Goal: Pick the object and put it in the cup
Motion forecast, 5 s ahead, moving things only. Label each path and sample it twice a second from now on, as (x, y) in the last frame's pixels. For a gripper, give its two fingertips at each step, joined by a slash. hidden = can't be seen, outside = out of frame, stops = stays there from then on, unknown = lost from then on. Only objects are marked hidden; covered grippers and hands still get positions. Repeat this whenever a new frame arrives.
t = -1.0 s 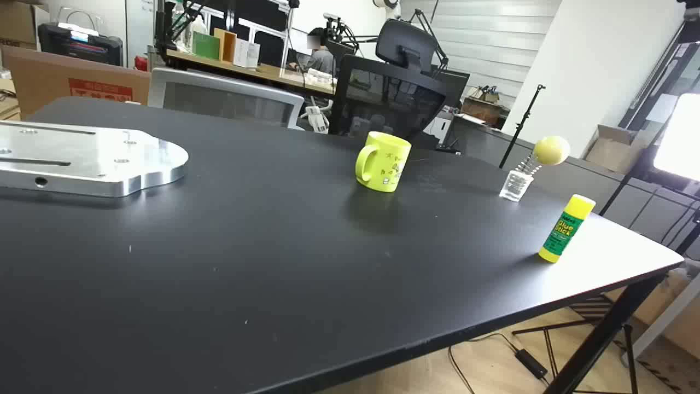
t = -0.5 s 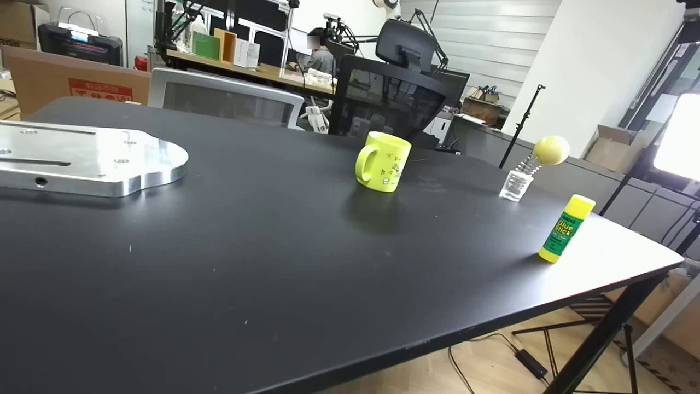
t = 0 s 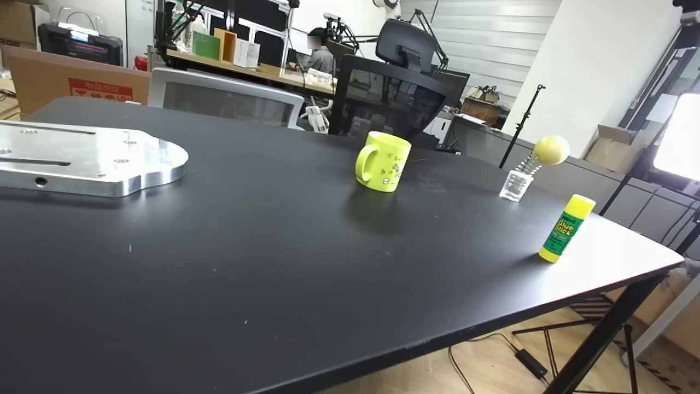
yellow and green glue stick: (567, 229) (567, 229) (567, 229) (567, 229) (567, 229) (567, 229) (567, 229) (567, 229) (574, 232) (566, 179) (560, 132)
gripper: outside/(686, 48) outside/(662, 87) outside/(644, 114) (698, 131)/(634, 115) (645, 146)/(584, 124) (627, 178)/(567, 156) (620, 205)/(560, 185) (615, 220)/(560, 204) (591, 222)/(567, 214) (575, 189)/(554, 181) (584, 117)/(563, 109)

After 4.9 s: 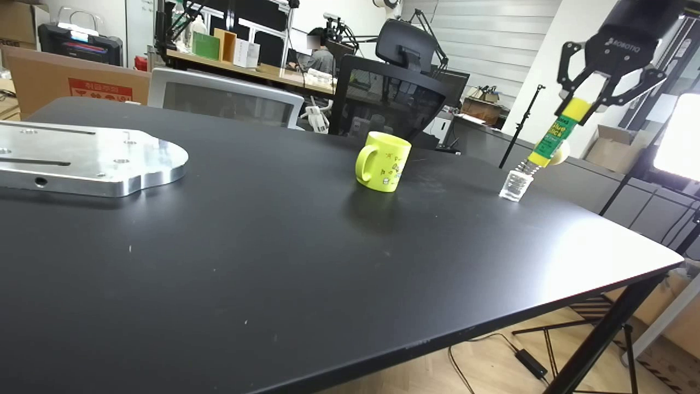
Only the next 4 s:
yellow and green glue stick: (559, 132) (570, 130) (582, 128) (589, 125) (526, 106) (464, 88) (413, 86) (397, 109) (382, 139)
gripper: (578, 123)/(558, 114) (618, 113)/(595, 106) (615, 115)/(592, 108) (606, 114)/(585, 107) (556, 91)/(538, 85) (478, 74)/(462, 69) (423, 76)/(406, 70) (407, 99)/(391, 94) (404, 109)/(383, 103)

